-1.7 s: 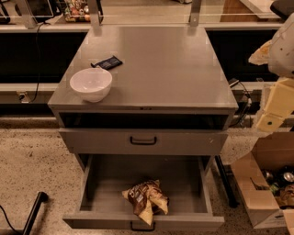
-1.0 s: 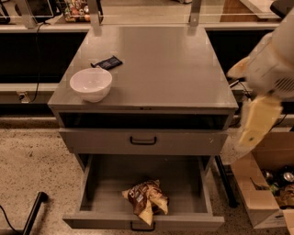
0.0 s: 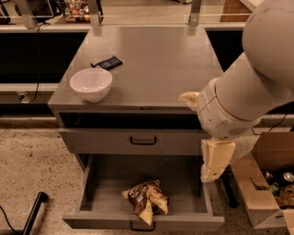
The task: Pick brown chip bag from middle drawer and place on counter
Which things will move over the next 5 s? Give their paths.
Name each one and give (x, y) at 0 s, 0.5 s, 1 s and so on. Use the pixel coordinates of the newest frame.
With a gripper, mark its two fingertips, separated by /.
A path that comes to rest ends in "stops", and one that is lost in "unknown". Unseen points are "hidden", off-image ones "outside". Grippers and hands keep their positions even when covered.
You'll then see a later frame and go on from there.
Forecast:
brown chip bag: (147, 200) (147, 200) (147, 200) (147, 200) (147, 200) (147, 200) (147, 200) (146, 200) (145, 200) (142, 199) (138, 185)
robot gripper: (179, 97)/(204, 180) (166, 124)/(205, 189) (163, 140)/(210, 194) (164, 152)/(218, 195) (165, 165)/(217, 203) (152, 177)/(200, 207) (139, 187)/(185, 209) (131, 193)/(171, 208) (137, 196)/(156, 206) (136, 193)/(146, 200) (133, 179)/(143, 185)

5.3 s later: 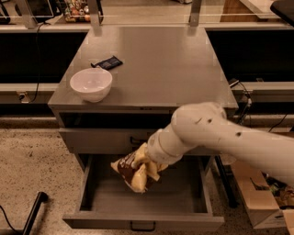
brown chip bag: (137, 171) (144, 147) (169, 117) (189, 94) (187, 78) (186, 52) (189, 22) (177, 40) (167, 47) (176, 58) (179, 65)
robot gripper: (133, 165)/(143, 172) (142, 133)/(155, 140) (168, 96)/(184, 103) (190, 68)/(209, 77) (187, 52)/(204, 61) (184, 27)/(201, 35) (187, 0)/(205, 6) (180, 20)/(192, 28) (170, 28)/(181, 36) (157, 21)/(196, 42) (157, 17)/(214, 42)

